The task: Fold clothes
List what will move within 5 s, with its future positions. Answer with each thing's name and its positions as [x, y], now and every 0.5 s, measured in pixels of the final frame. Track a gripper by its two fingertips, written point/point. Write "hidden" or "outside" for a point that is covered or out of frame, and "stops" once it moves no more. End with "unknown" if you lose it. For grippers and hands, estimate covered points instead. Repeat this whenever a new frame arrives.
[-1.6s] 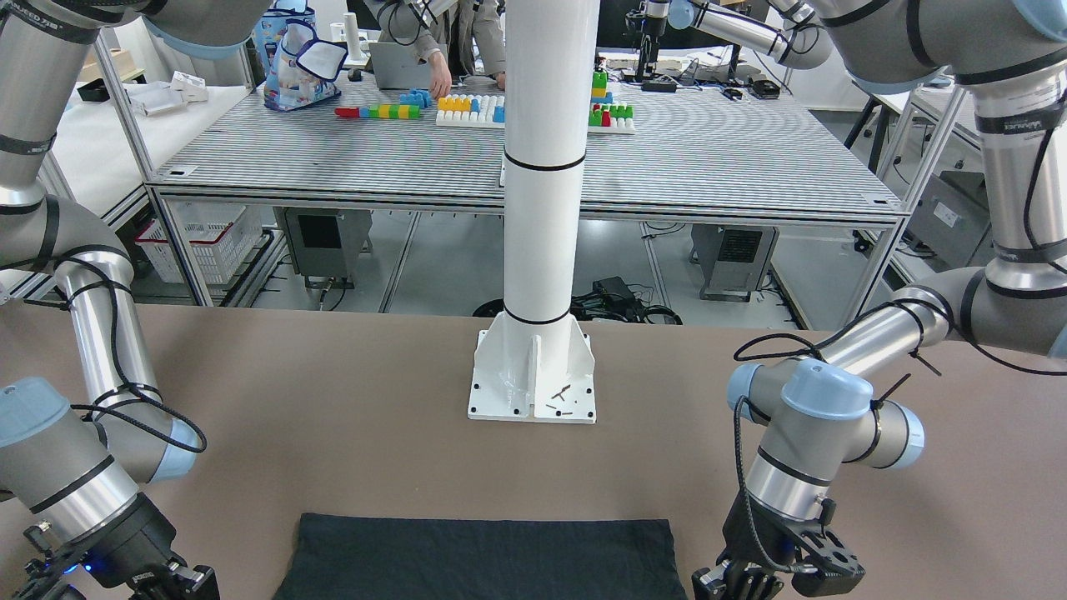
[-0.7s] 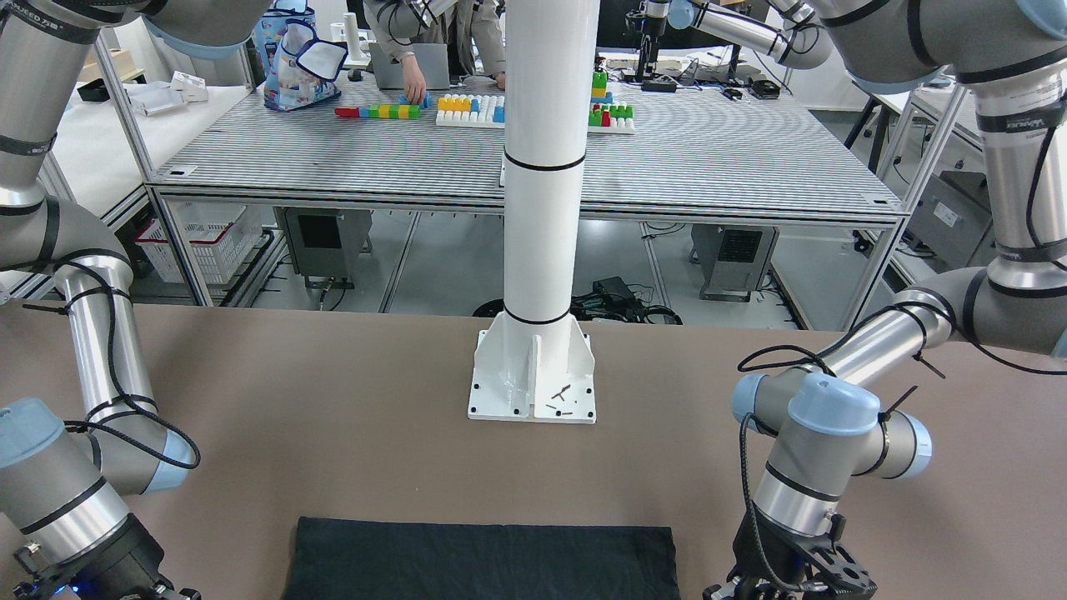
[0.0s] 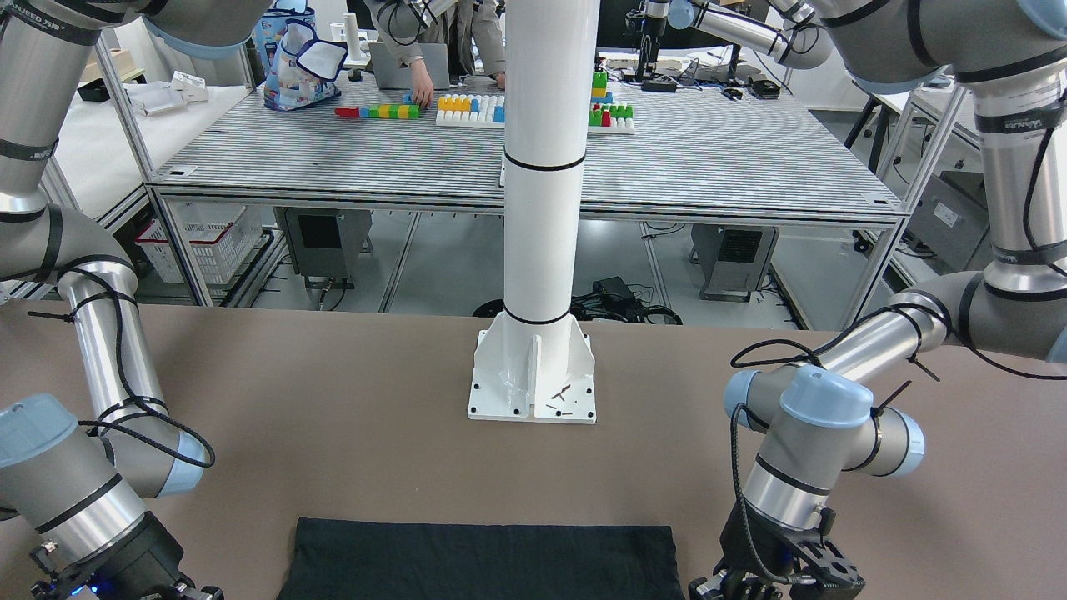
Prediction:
robot's right gripper: outside outside outside [286, 551]/[251, 549] [302, 521]/[268, 519] [328, 518]/[292, 519] [323, 528]/[286, 527] [319, 534]/[295, 534] [318, 530]/[317, 530] [366, 483]/[365, 483] [412, 424]/[411, 424]

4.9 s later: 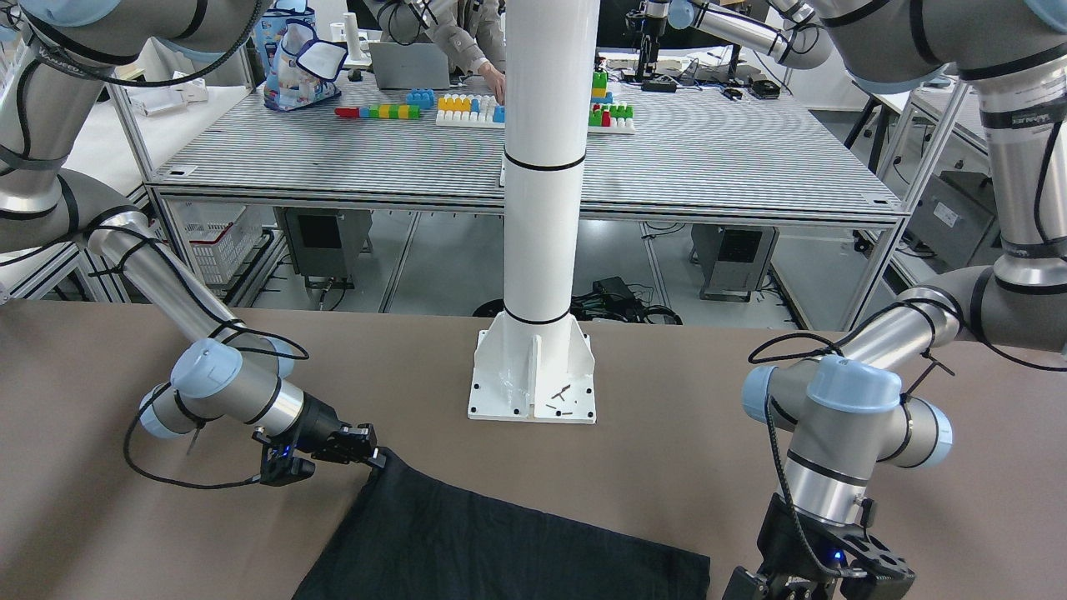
black garment: [483, 547] [485, 536] [487, 525] [488, 518] [488, 518] [488, 518] [488, 518] [488, 518] [488, 518] [485, 518] [477, 518]
robot's left gripper: outside outside outside outside [734, 566]/[693, 566] [719, 564]/[679, 565] [720, 573]/[680, 576] [704, 580]/[684, 581] [686, 575]/[684, 575] [684, 591]/[683, 591] outside
robot's right gripper: [402, 438]/[401, 438] [443, 382]/[441, 383] [454, 376]/[431, 387] [425, 423]/[388, 437] [382, 474]/[340, 484] [365, 504]/[320, 512] stops

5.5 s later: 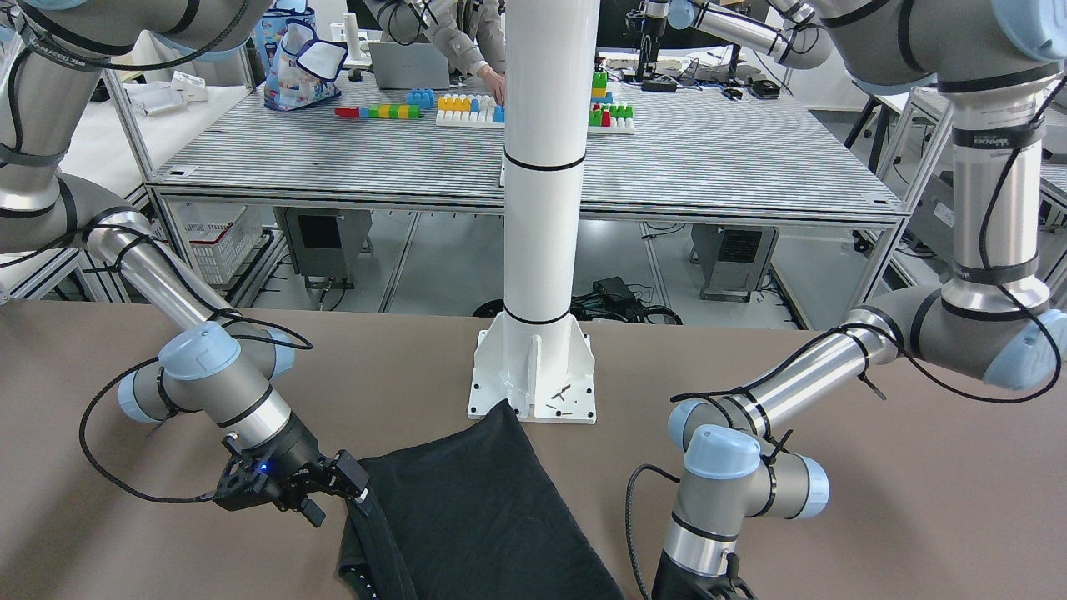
robot's right gripper: [367, 512]/[322, 521] [360, 518]/[314, 527] [362, 522]/[315, 531] [366, 521]/[319, 530] [384, 551]/[330, 558] [393, 595]/[328, 596] outside outside outside outside outside

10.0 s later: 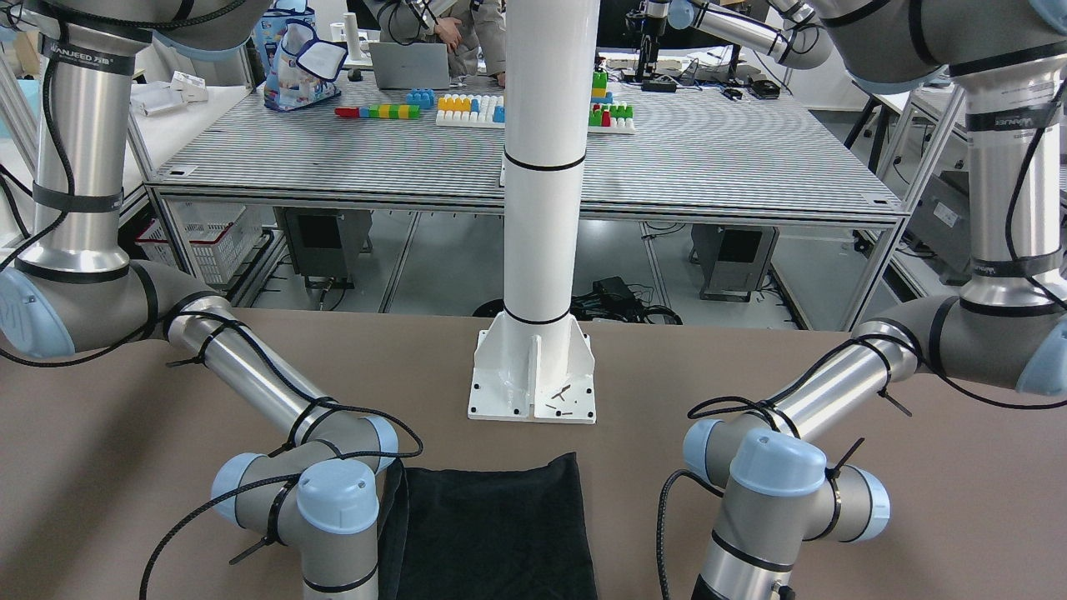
robot's right gripper: outside outside outside outside outside outside outside outside outside [356, 598]/outside [438, 543]/[377, 559]

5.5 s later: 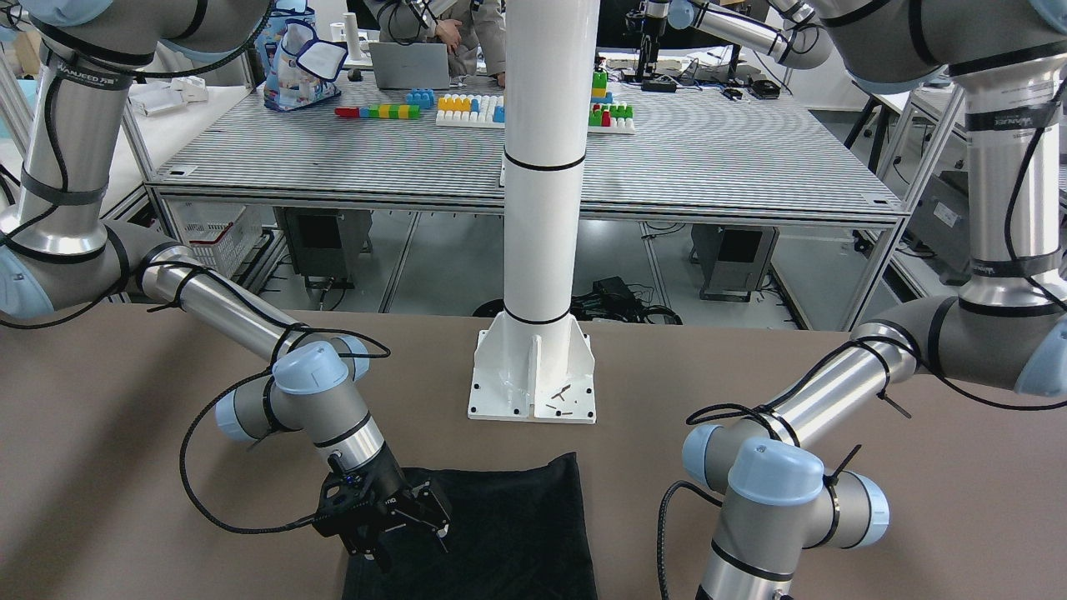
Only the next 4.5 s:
robot's right gripper: [446, 549]/[391, 566] [427, 563]/[372, 577] [403, 565]/[349, 577] [417, 543]/[365, 556] [421, 506]/[376, 512] [424, 479]/[382, 482] [424, 487]/[383, 489] [434, 490]/[393, 492] [446, 490]/[405, 493] [443, 497]/[436, 497]

